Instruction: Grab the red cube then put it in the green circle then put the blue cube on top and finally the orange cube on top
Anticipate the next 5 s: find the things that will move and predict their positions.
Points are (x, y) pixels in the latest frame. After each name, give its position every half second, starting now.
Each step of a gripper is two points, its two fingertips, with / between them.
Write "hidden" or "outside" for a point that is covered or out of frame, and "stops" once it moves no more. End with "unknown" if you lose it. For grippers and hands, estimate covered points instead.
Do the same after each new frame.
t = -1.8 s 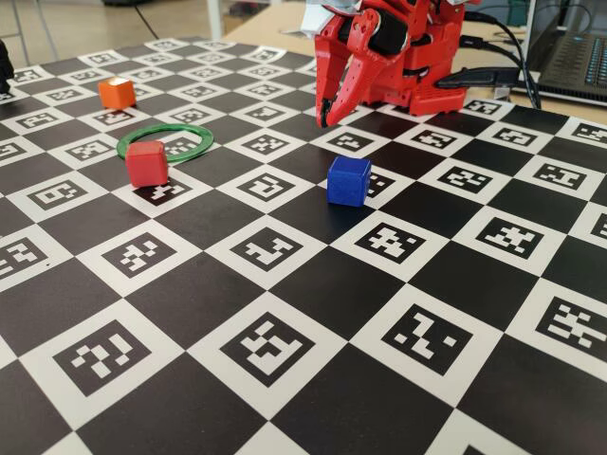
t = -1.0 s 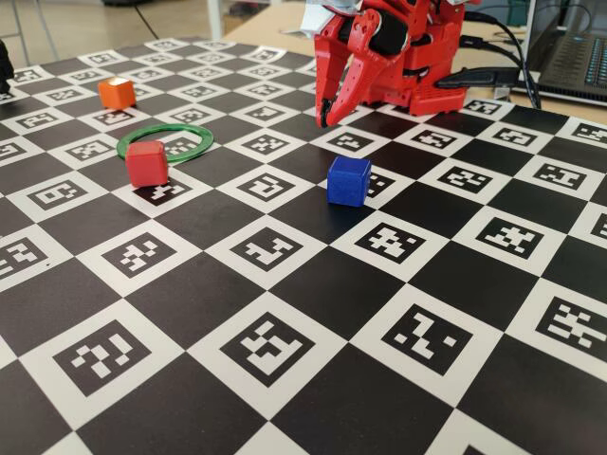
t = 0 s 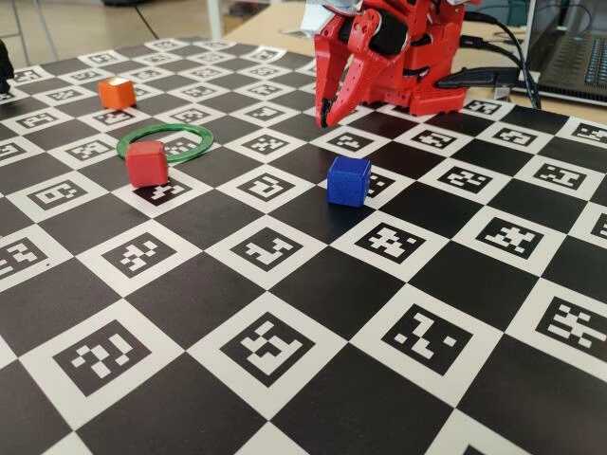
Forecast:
red robot gripper: (328, 125)/(322, 127) (328, 125)/(322, 127) (328, 125)/(322, 127) (329, 126)/(323, 128) (322, 81)/(317, 83) (301, 18)/(301, 20) (238, 9)/(261, 13) (142, 40)/(219, 38) (86, 92)/(193, 86) (76, 148)/(181, 136) (83, 177)/(184, 161)

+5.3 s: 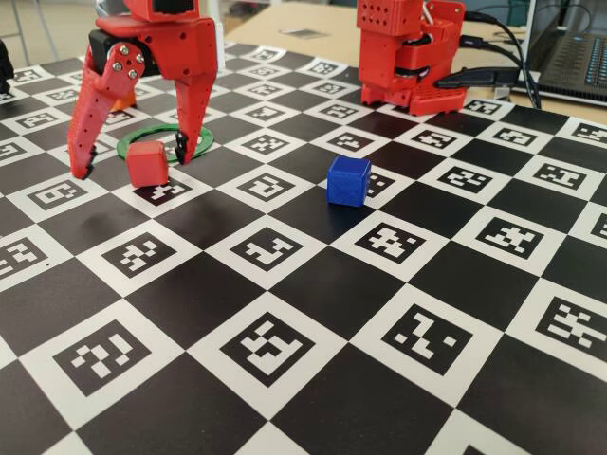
red cube: (147, 164) (147, 164) (147, 164) (147, 164) (147, 164) (148, 164) (152, 139) (144, 26) (177, 19) (163, 39) (152, 80)
red robot gripper: (82, 179)/(184, 164) (79, 176)/(183, 168) (72, 167)/(178, 168) (71, 170)/(176, 173) (76, 172)/(173, 176) (119, 180)/(174, 177) (128, 156)/(177, 152) (116, 45)/(169, 43) (153, 37)/(193, 30) (141, 57)/(178, 47) (131, 99)/(170, 87)

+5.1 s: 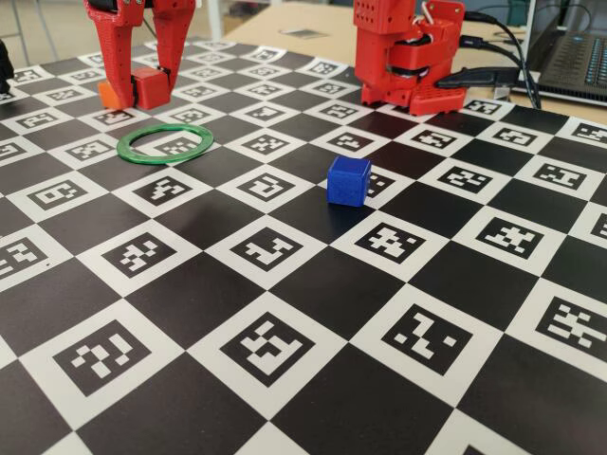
red cube: (150, 88) (160, 108) (161, 119) (159, 124) stops
red robot gripper: (129, 107)/(168, 95) (141, 127)/(178, 114) (141, 137)/(178, 124) (139, 142)/(177, 130) (144, 145)/(181, 132) (145, 146)/(182, 133) (137, 147)/(180, 133) (124, 135)/(180, 122) (111, 100)/(180, 93) (134, 81)/(210, 76) (212, 86)/(287, 78)

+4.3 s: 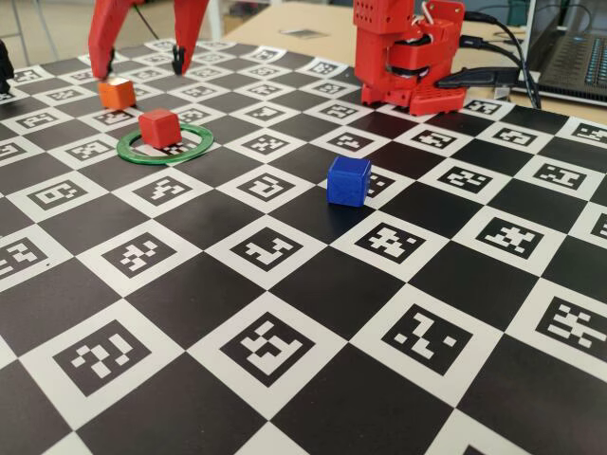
blue cube: (349, 181) (349, 181) (349, 181) (349, 181) (349, 181) (349, 181) (349, 181) (349, 181) (353, 176) (358, 170) (276, 87)
red robot gripper: (102, 80)/(179, 75) (181, 84)/(256, 77) (259, 88)/(333, 79) (309, 144)/(376, 120) (326, 197)/(381, 162) (316, 212)/(371, 171) (326, 222)/(365, 179) (325, 223)/(358, 179) (336, 210)/(360, 176) (350, 194)/(363, 173) (261, 108)/(288, 91)

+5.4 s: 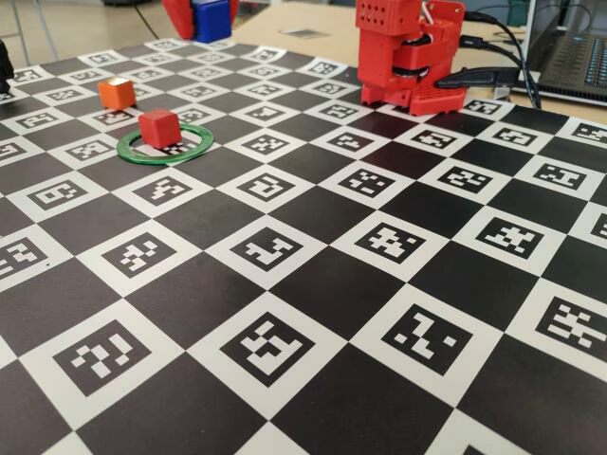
blue cube: (211, 21) (174, 1) (177, 24) (153, 43) (153, 66) (153, 83) (156, 90) (155, 93) (155, 96) stops
red robot gripper: (190, 39)/(229, 26) (149, 11)/(193, 6) (156, 42)/(196, 31) (131, 59)/(172, 50) (130, 82)/(171, 73) (131, 99)/(171, 88) (135, 106)/(173, 94) (133, 110)/(173, 97) (127, 114)/(173, 100) (120, 118)/(174, 103) (116, 87)/(183, 73)

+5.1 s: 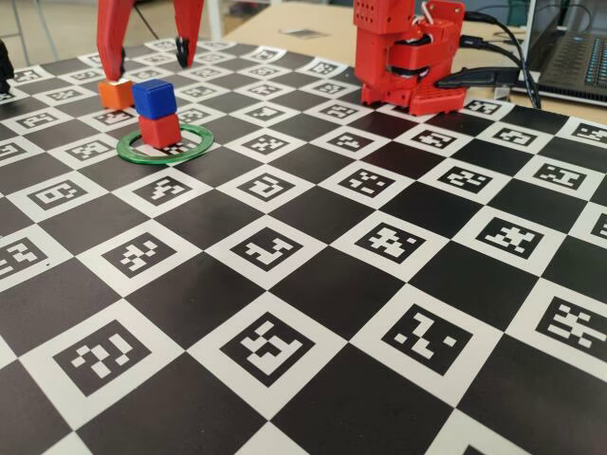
red robot gripper: (115, 81)/(185, 67) (111, 17)/(183, 15) (66, 21)/(146, 25) (60, 37)/(137, 39) (65, 55)/(136, 54) (72, 76)/(139, 71) (79, 99)/(144, 88) (72, 100)/(138, 90) (72, 105)/(136, 94) (75, 109)/(136, 95) (77, 110)/(134, 96)

